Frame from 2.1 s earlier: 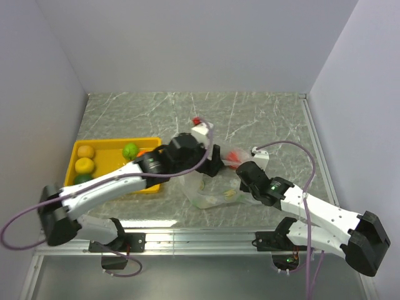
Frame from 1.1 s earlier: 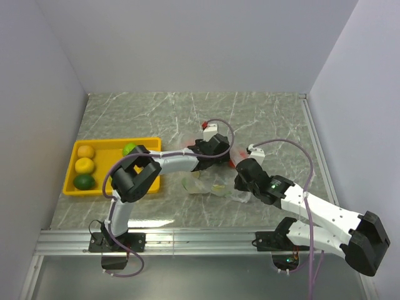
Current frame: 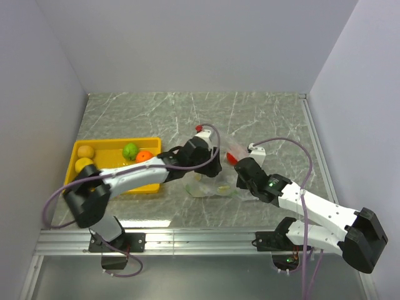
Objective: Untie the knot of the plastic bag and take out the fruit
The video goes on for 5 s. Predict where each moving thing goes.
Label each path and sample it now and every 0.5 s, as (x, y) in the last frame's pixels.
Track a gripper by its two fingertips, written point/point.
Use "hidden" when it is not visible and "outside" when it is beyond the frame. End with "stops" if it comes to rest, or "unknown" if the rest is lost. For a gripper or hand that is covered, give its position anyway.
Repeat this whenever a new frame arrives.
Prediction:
clear plastic bag: (217, 169) (215, 167) (214, 166) (215, 166) (218, 166) (223, 166) (221, 165) (212, 168) (216, 172) (219, 176) (219, 177)
red apple: (236, 157) (236, 157) (237, 157) (237, 157) (237, 158) (237, 158) (234, 157) (218, 156) (213, 166) (210, 173) (211, 174)
smooth green apple: hidden (120, 179) (117, 179) (114, 179) hidden (105, 176) stops
robot's left gripper: (206, 165)/(220, 168) (136, 141)/(150, 134) (107, 168)/(124, 154) (127, 154)/(144, 146) (185, 150)/(201, 152) (209, 162)/(226, 167) (213, 170)/(230, 177) (202, 172)/(219, 178) (195, 171)/(213, 175) (197, 157)/(213, 159) (205, 165)/(224, 167)
robot's right gripper: (240, 178)/(240, 178) (242, 176)/(242, 176) (244, 178)/(244, 178) (243, 179)/(243, 179) (235, 168)/(248, 168) (240, 153)/(253, 153) (248, 158)/(248, 158) (227, 159)/(227, 159) (240, 165)/(240, 165) (240, 172)/(240, 172) (241, 170)/(241, 170)

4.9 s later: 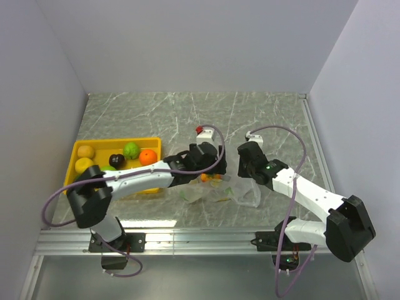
clear plastic bag: (219, 178) (218, 176) (218, 177) (216, 174) (215, 174) (214, 176) (212, 178) (213, 178) (218, 174) (225, 171) (228, 172)
red apple: (211, 174) (211, 174) hidden (199, 149) (132, 159) (125, 179) stops
pink peach: hidden (190, 156) (192, 158) (192, 159) (194, 159) (194, 159) (195, 161) (194, 160) (198, 153) (212, 150) (217, 154)
robot's left gripper: (207, 162)/(226, 164) (203, 172)/(223, 176) (205, 175)/(222, 178) (198, 150)/(217, 150) (123, 160)/(139, 149) (118, 164)/(136, 151) (134, 162)/(153, 154) (137, 166)/(157, 159) (141, 168)/(160, 161) (152, 162)/(171, 157) (171, 157)/(190, 161)
robot's right gripper: (241, 169)/(241, 169) (240, 173)/(241, 173) (240, 175)/(241, 175) (243, 174)/(243, 174) (244, 173)/(244, 173) (239, 175)/(249, 175) (209, 153)/(223, 142) (196, 162)/(204, 148) (202, 152)/(202, 152) (214, 141)/(214, 141) (216, 159)/(216, 159)

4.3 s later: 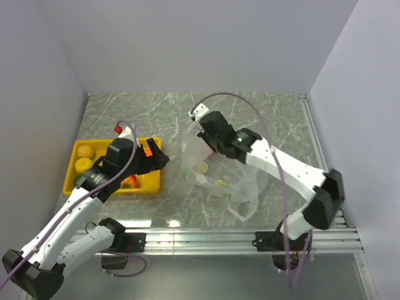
clear plastic bag: (224, 170) (227, 172) (230, 174) (230, 174) (232, 174) (231, 186) (232, 189) (233, 198) (234, 203) (235, 205) (235, 198)
pink peach: (211, 149) (215, 152) (219, 156) (219, 157) hidden (221, 188) (223, 192) (224, 197) hidden hidden hidden
robot's left gripper: (149, 163)/(168, 159) (164, 158)/(183, 159) (190, 167)/(209, 174) (209, 173)/(228, 185) (198, 183)/(217, 190) (188, 185)/(207, 189) (195, 186)/(213, 192) (216, 169)/(237, 177) (212, 189)/(232, 196) (216, 197)/(231, 202) (186, 152)/(204, 151)
robot's right gripper: (213, 138)/(213, 138) (215, 156)/(215, 156) (218, 153)/(233, 144) (217, 152)/(233, 145) (225, 145)/(225, 145) (221, 170)/(221, 170) (228, 167)/(228, 167) (233, 181)/(233, 181) (234, 181)/(234, 181) (234, 183)/(234, 183) (237, 180)/(237, 180)

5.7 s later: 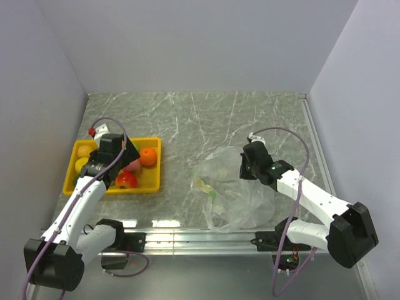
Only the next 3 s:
clear plastic bag: (234, 189) (274, 151) (306, 157) (306, 155) (309, 152) stops
robot's left gripper: (115, 164)/(134, 153) (95, 152)/(116, 138) (43, 173)/(66, 156) (2, 190)/(29, 175) outside/(24, 179) (10, 187)/(36, 171) (12, 184)/(38, 169)
robot's right gripper: (241, 172)/(241, 172) (290, 138)/(290, 138) (300, 135)/(319, 145) (318, 135)/(343, 145) (327, 179)/(352, 186) (323, 178)/(348, 186) (320, 176)/(345, 183)

